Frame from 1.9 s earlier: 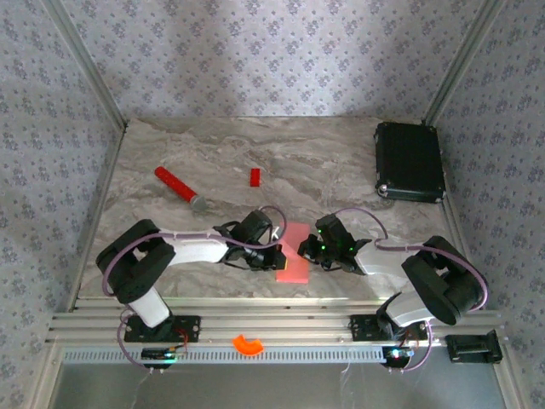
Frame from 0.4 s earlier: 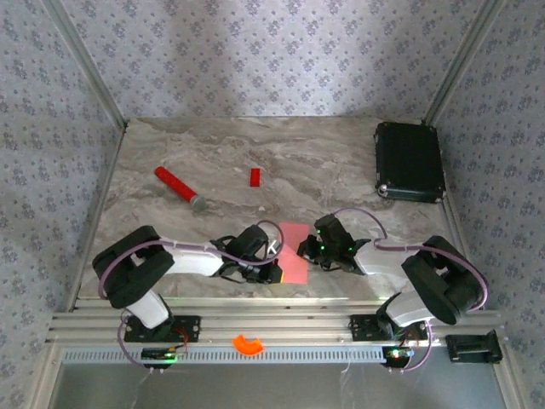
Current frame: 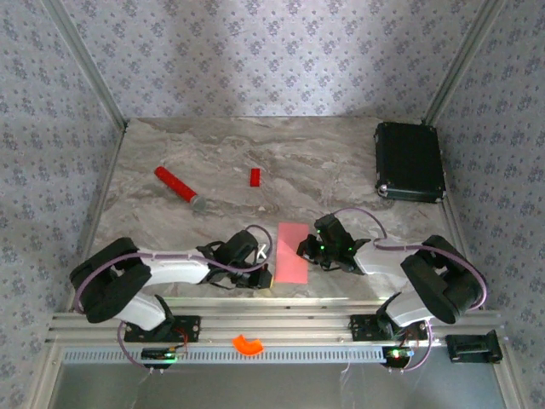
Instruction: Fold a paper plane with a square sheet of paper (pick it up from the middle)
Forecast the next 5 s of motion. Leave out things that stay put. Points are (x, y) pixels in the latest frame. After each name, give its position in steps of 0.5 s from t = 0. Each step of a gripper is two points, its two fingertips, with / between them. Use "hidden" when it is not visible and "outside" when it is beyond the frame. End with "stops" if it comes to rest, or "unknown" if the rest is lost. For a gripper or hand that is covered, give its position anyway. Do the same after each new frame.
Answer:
robot's left gripper: (271, 283)/(271, 283) (280, 260)/(280, 260) (270, 273)/(270, 273) (266, 272)/(266, 272) (274, 255)/(274, 255) (263, 269)/(263, 269) (288, 266)/(288, 266) (271, 279)/(271, 279) (261, 256)/(261, 256) (272, 231)/(274, 230) (284, 229)/(284, 229)
robot's right gripper: (299, 252)/(300, 252) (296, 249)/(297, 249) (294, 249)/(295, 249) (294, 249)/(294, 249) (294, 249)/(294, 249) (295, 251)/(296, 251) (295, 251)/(296, 251) (295, 251)/(295, 251) (294, 239)/(303, 242) (312, 250)/(320, 254) (305, 260)/(311, 263)

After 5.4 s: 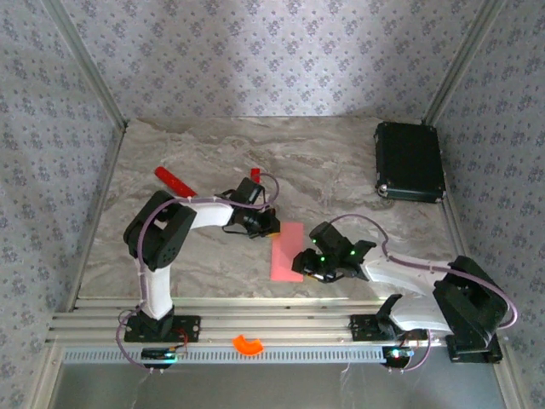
robot's left gripper: (279, 232)/(279, 232) (279, 233)/(279, 233) (279, 234)/(279, 234) (277, 236)/(277, 236) (276, 231)/(283, 229) (256, 246)/(265, 245) (255, 252)/(262, 252) (279, 267)/(296, 284) (277, 259)/(291, 280) (279, 263)/(281, 267) (270, 261)/(270, 261)
robot's right gripper: (295, 269)/(307, 274) (290, 266)/(299, 271) (291, 251)/(298, 256) (291, 248)/(294, 250) (295, 248)/(295, 248) (291, 248)/(293, 249) (289, 248)/(289, 248) (290, 243)/(290, 243) (290, 245)/(290, 245) (290, 245)/(290, 245) (299, 238)/(306, 245)

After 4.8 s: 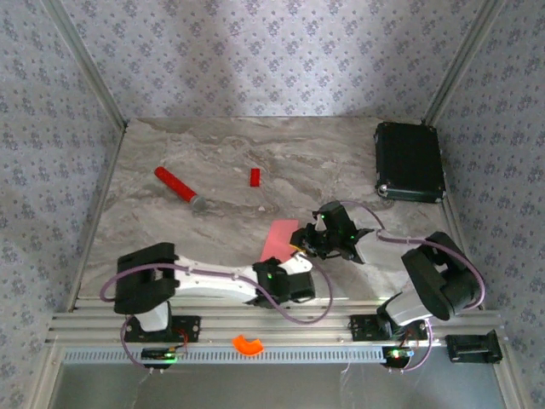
robot's left gripper: (277, 264)/(277, 264) (265, 257)/(265, 257) (280, 259)/(280, 259) (291, 248)/(291, 248) (287, 257)/(287, 257) (287, 257)/(287, 257) (287, 257)/(287, 257) (286, 257)/(287, 257) (281, 261)/(281, 261) (276, 255)/(276, 255) (274, 257)/(274, 257)
robot's right gripper: (290, 242)/(293, 246) (316, 242)/(326, 250) (317, 248)/(322, 252) (310, 255)/(312, 257) (304, 262)/(305, 263) (303, 259)/(304, 259) (302, 260)/(302, 260) (296, 265)/(296, 265) stops

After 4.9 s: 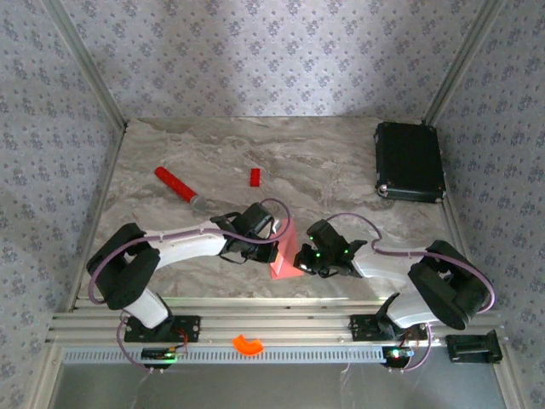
robot's right gripper: (296, 265)/(296, 265) (296, 265)/(296, 265) (296, 265)/(297, 265) (296, 265)/(297, 265) (297, 265)/(297, 265) (298, 261)/(300, 262) (301, 260)/(305, 262) (302, 259)/(307, 262) (295, 261)/(296, 261) stops

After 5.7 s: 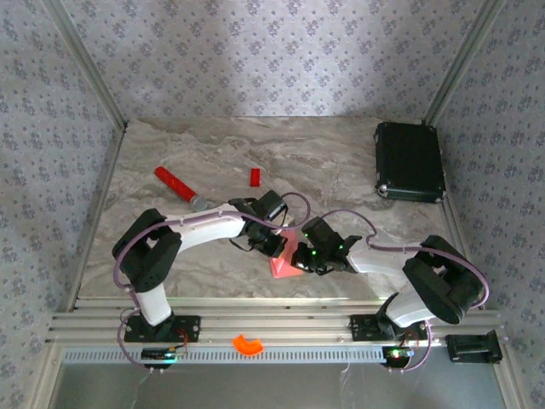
robot's right gripper: (294, 263)/(294, 264) (294, 263)/(294, 264) (294, 260)/(294, 260) (291, 265)/(291, 266) (292, 261)/(292, 261) (290, 260)/(290, 260) (289, 261)/(290, 261) (285, 264)/(285, 264) stops

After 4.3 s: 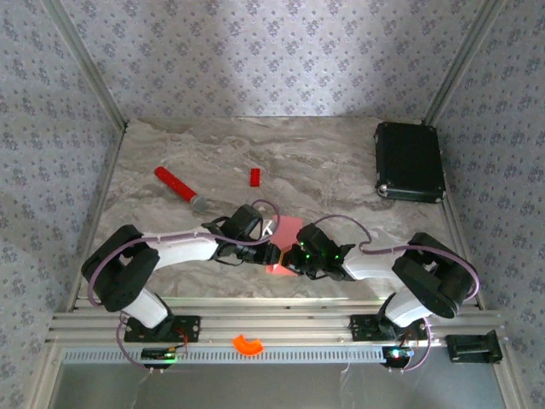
robot's left gripper: (273, 258)/(279, 259) (278, 255)/(279, 255) (278, 255)/(278, 255) (284, 257)/(284, 257) (284, 256)/(284, 256) (282, 257)/(282, 257) (277, 254)/(277, 254) stops
robot's right gripper: (283, 263)/(284, 263) (283, 263)/(283, 263) (291, 264)/(291, 264) (303, 262)/(303, 262) (303, 264)/(304, 264) (301, 265)/(302, 266) stops

